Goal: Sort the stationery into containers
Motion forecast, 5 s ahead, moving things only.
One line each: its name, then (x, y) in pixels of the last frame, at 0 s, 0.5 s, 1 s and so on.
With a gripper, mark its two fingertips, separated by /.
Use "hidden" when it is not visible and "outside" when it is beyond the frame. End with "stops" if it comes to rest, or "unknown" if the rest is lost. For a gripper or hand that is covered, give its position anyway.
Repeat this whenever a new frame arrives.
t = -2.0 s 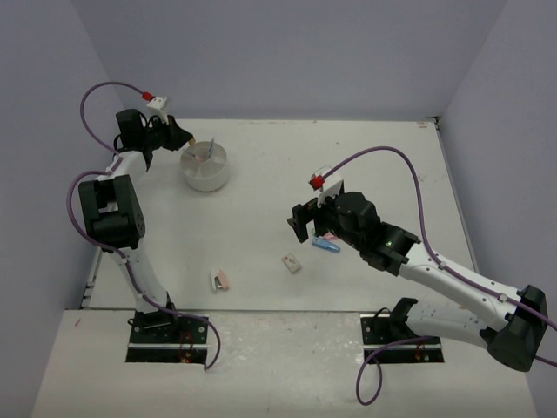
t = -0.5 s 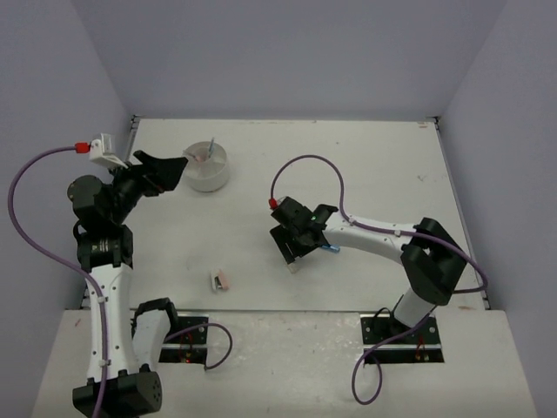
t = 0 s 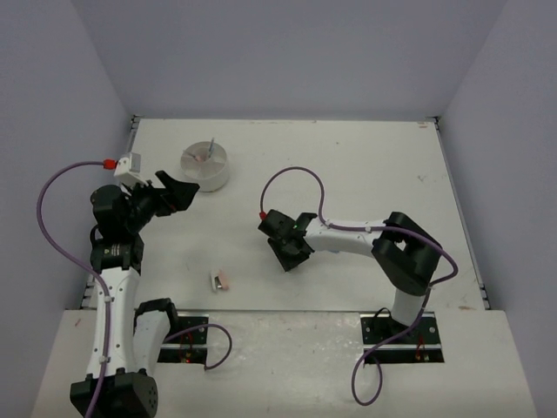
white eraser: hidden hidden (279, 226) hidden (286, 204) hidden hidden hidden (219, 158) hidden (219, 158)
robot's left gripper: (173, 189)/(197, 185) (220, 203)/(237, 201) (273, 212)/(280, 213) (290, 222)/(291, 222) (277, 187)/(280, 187) (230, 136)/(233, 136) (218, 149)/(221, 149) (211, 146)/(230, 147) (232, 144)/(261, 143) (226, 183)/(255, 190) (210, 201)/(240, 210)
robot's right gripper: (288, 268)/(296, 263) (273, 253)/(281, 248) (279, 232)/(287, 227) (286, 230)/(293, 224) (288, 223)/(319, 207) (312, 215)/(344, 207) (309, 217)/(339, 209) (306, 219)/(337, 210) (304, 225)/(334, 216) (306, 240)/(333, 229) (311, 253)/(331, 244)

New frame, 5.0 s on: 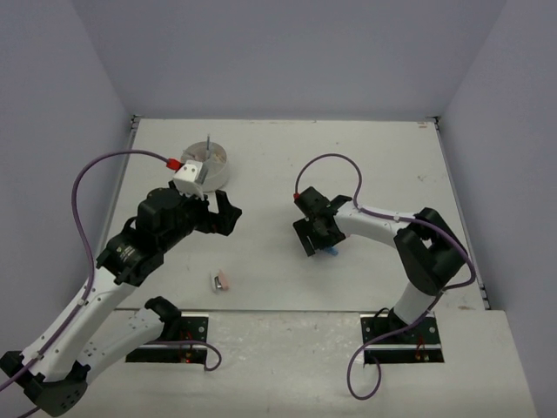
blue highlighter: (326, 248) (316, 255) (300, 251) (279, 243) (266, 226) (237, 196) (177, 169) (173, 159) (187, 164) (189, 169) (190, 170)
robot's left gripper: (210, 202)/(240, 210) (210, 203)/(240, 211) (237, 218)/(260, 220) (257, 225)/(271, 222) (269, 222)/(270, 222) (233, 175)/(234, 175) (161, 159)/(162, 158) (161, 145)/(162, 144) (166, 156)/(177, 144) (149, 157)/(169, 136) (149, 183)/(177, 171)
robot's right gripper: (311, 254)/(331, 244) (313, 254)/(318, 251) (284, 249)/(289, 245) (267, 239)/(272, 234) (270, 237)/(274, 232) (281, 226)/(307, 211) (299, 221)/(327, 210) (299, 222)/(327, 210) (298, 223)/(326, 211) (315, 220)/(343, 226) (326, 228)/(341, 243)

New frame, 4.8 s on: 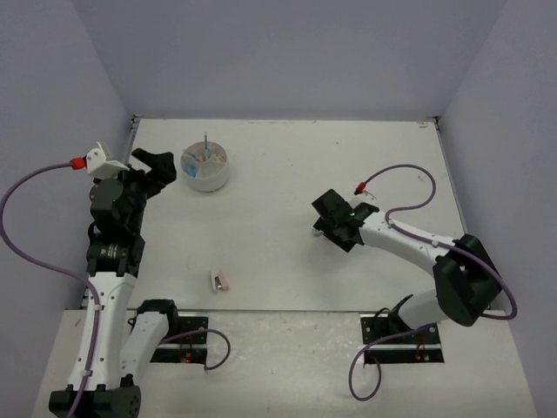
pink highlighter: (336, 237) hidden (336, 237) (337, 238) (337, 239) (289, 226) (276, 216) (277, 217) (213, 171) (194, 163) (187, 161)
robot's left gripper: (143, 169)/(170, 153) (153, 187)/(182, 176) (157, 189)/(186, 180) (160, 190)/(189, 181) (160, 190)/(189, 181) (215, 199)/(236, 198) (264, 215)/(277, 217) (279, 214)/(280, 214) (199, 154)/(201, 153) (167, 158)/(169, 156) (174, 153)/(179, 148)
robot's right gripper: (323, 227)/(341, 241) (327, 230)/(341, 246) (331, 225)/(344, 240) (332, 232)/(341, 243) (335, 236)/(338, 240) (286, 235)/(291, 234) (276, 225)/(281, 222) (276, 226)/(281, 223) (284, 225)/(314, 213) (316, 209)/(345, 206) (311, 213)/(340, 210)

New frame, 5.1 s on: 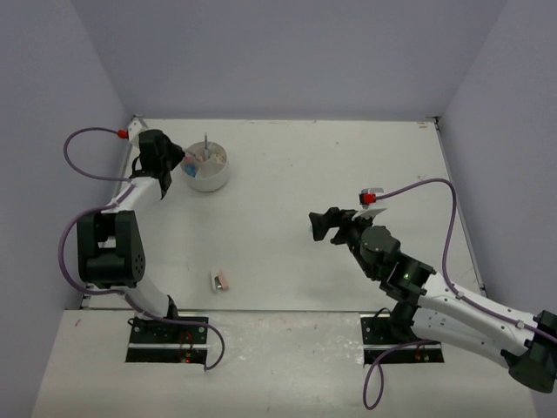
green highlighter: (321, 226) (321, 226) (321, 226) hidden hidden (269, 217) (268, 214) (248, 204) (209, 185) (185, 169) (187, 168)
robot's left gripper: (174, 153)/(179, 148) (172, 162)/(190, 142) (149, 164)/(171, 148) (166, 183)/(191, 173) (171, 188)/(195, 179) (193, 191)/(213, 184) (248, 199)/(262, 198) (272, 207)/(275, 207) (234, 169)/(234, 169) (175, 159)/(175, 158) (178, 161)/(178, 160)
robot's right gripper: (311, 213)/(340, 210) (312, 209)/(341, 213) (297, 208)/(322, 224) (307, 222)/(327, 237) (319, 227)/(325, 232) (309, 232)/(315, 234) (266, 228)/(271, 225) (273, 223)/(278, 219) (270, 227)/(299, 212) (282, 226)/(311, 213) (281, 232)/(311, 218)

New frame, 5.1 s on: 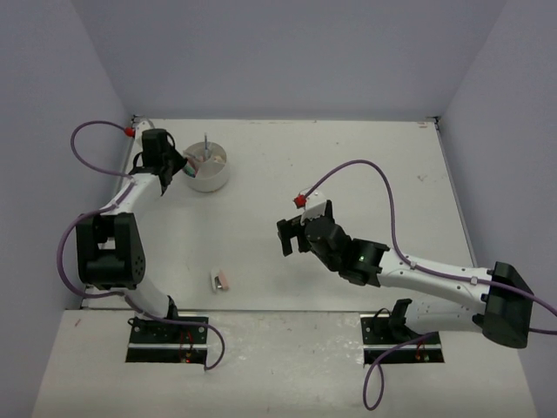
pink and white mini stapler: (219, 280) (219, 280) (219, 280) hidden hidden (245, 244) (251, 235) (256, 226) (260, 219) (243, 187) (224, 155)
robot's left gripper: (178, 161)/(181, 158) (161, 174)/(183, 155) (127, 173)/(160, 159) (141, 192)/(173, 181) (148, 194)/(179, 184) (210, 215)/(227, 208) (248, 221)/(255, 223) (254, 219)/(257, 219) (259, 213)/(262, 213) (239, 165)/(246, 165) (217, 142)/(224, 145)
robot's right gripper: (279, 232)/(308, 219) (251, 236)/(278, 222) (207, 282)/(234, 269) (215, 292)/(236, 281) (219, 283)/(229, 278) (251, 263)/(259, 255) (253, 242)/(262, 233) (259, 235)/(268, 227) (257, 236)/(274, 221) (270, 229)/(298, 212) (290, 230)/(318, 215)

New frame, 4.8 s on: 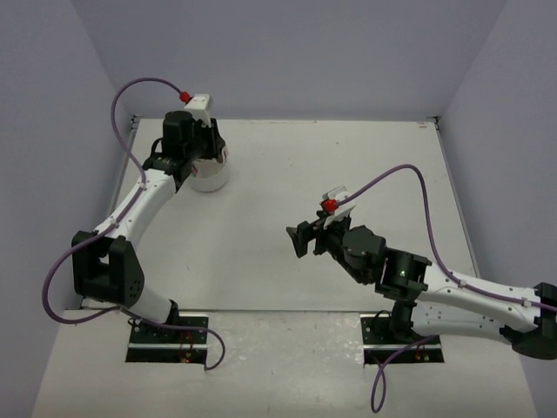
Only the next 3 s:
pink and white mini stapler: (224, 155) hidden hidden hidden hidden (215, 171) (215, 171)
robot's left gripper: (217, 142)/(225, 143) (220, 153)/(226, 158) (219, 153)/(224, 159) (215, 157)/(220, 163) (201, 145)/(223, 167) (168, 125)/(206, 130) (127, 201)/(163, 190)
robot's right gripper: (287, 227)/(316, 212) (298, 229)/(326, 214) (297, 231)/(325, 216) (296, 232)/(324, 216) (296, 233)/(323, 217) (318, 217)/(352, 209) (391, 207)/(427, 211)

